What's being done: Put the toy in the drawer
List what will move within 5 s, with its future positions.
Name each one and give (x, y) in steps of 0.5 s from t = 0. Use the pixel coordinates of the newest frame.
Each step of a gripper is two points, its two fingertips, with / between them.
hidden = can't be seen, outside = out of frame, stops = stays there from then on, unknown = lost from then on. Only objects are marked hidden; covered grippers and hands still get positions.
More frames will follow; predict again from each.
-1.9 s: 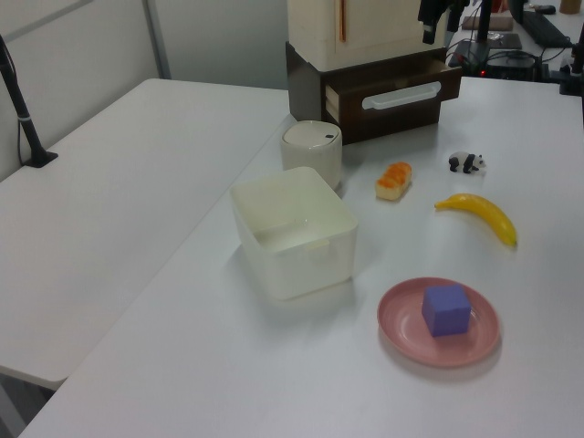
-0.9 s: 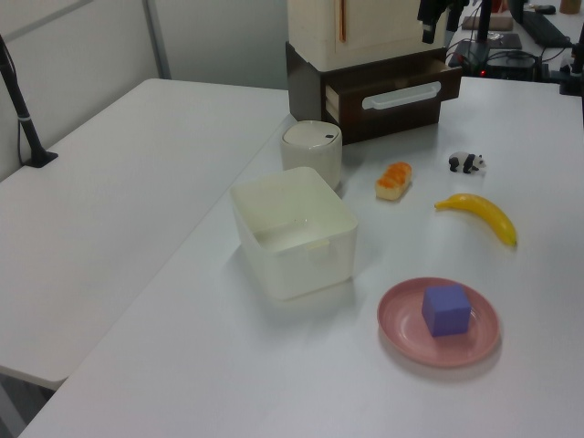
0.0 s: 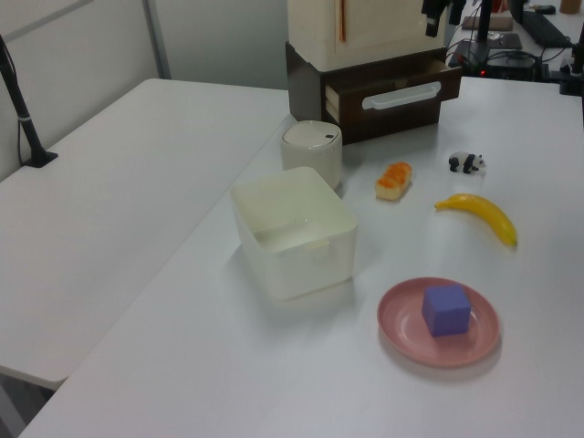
black and white panda toy: (466, 162) (466, 162) (466, 162) (466, 162) (466, 162) (466, 162) (466, 162) (466, 162) (466, 161) (465, 159) (455, 146)
gripper: (454, 24)/(432, 35) (455, 24)/(433, 35) (464, 26)/(443, 40) (478, 53)/(463, 75) (470, 87)/(462, 115) (476, 107)/(473, 136) (473, 125)/(471, 154) (474, 133)/(473, 162) (476, 141)/(477, 167) (478, 153)/(478, 163) (469, 144)/(468, 155)

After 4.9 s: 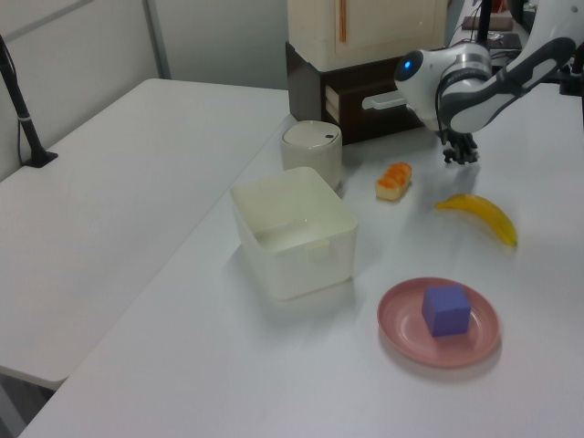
black and white panda toy: (461, 155) (433, 116) (420, 74) (426, 57) (417, 46) (406, 54) (409, 52) (405, 72) (402, 81) stops
gripper: (474, 149)/(474, 160) (445, 116)/(443, 127) (430, 79)/(425, 88) (438, 64)/(431, 71) (428, 55)/(419, 60) (416, 63)/(406, 68) (422, 63)/(412, 67) (429, 54)/(404, 64) (430, 50)/(403, 62) (438, 39)/(410, 51) (449, 32)/(423, 47)

